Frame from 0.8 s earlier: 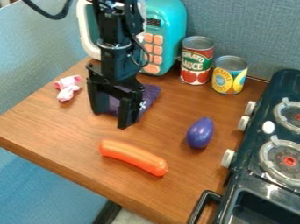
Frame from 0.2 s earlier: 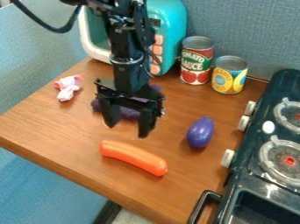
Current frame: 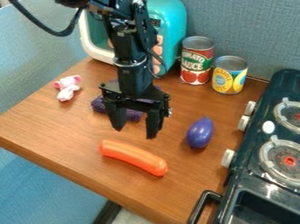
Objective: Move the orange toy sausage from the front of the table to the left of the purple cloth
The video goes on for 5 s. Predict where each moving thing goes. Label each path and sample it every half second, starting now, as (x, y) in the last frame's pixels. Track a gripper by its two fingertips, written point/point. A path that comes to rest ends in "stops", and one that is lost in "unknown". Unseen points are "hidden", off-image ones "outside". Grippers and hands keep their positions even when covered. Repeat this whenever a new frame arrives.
orange toy sausage: (134, 157) (134, 157) (134, 157) (134, 157) (132, 157) (130, 157) (114, 150) (81, 136) (47, 122) (50, 121) (52, 121)
black robot gripper: (118, 131)/(151, 138) (114, 143)/(149, 140) (116, 155)/(151, 145) (127, 167)/(158, 154) (128, 173)/(155, 161) (127, 175)/(149, 166) (110, 168)/(132, 159) (80, 153)/(100, 143) (49, 139)/(68, 127) (49, 136)/(69, 126) (48, 135)/(70, 126)

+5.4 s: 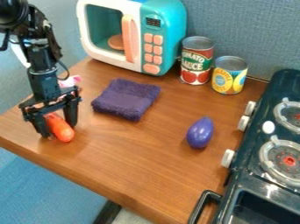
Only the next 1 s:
black robot gripper: (46, 137)/(72, 127) (50, 123)/(81, 115) (92, 104)/(125, 103)

